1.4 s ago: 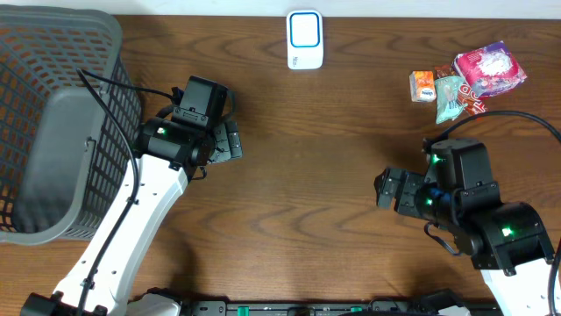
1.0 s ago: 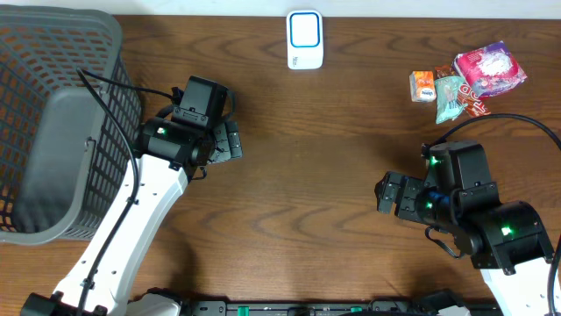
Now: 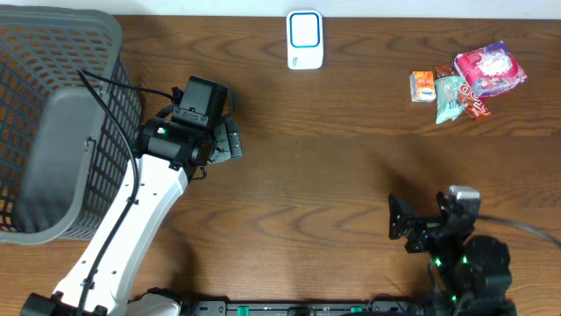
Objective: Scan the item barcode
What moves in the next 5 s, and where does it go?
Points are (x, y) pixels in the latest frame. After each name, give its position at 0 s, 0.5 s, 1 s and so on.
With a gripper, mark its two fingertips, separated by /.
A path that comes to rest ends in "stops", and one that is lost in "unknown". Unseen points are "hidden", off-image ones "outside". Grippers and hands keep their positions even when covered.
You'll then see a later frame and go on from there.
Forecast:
robot's left gripper: (183, 145)/(229, 139) (183, 145)/(229, 139) (183, 145)/(229, 139) (183, 145)/(229, 139) (180, 147)/(226, 142) (179, 136)/(225, 130) (162, 163)/(207, 163) (162, 178)/(206, 180) (151, 179)/(196, 178) stops
robot's right gripper: (392, 195)/(435, 193) (388, 185)/(432, 177) (391, 183)/(437, 176) (397, 181)/(443, 176) stops

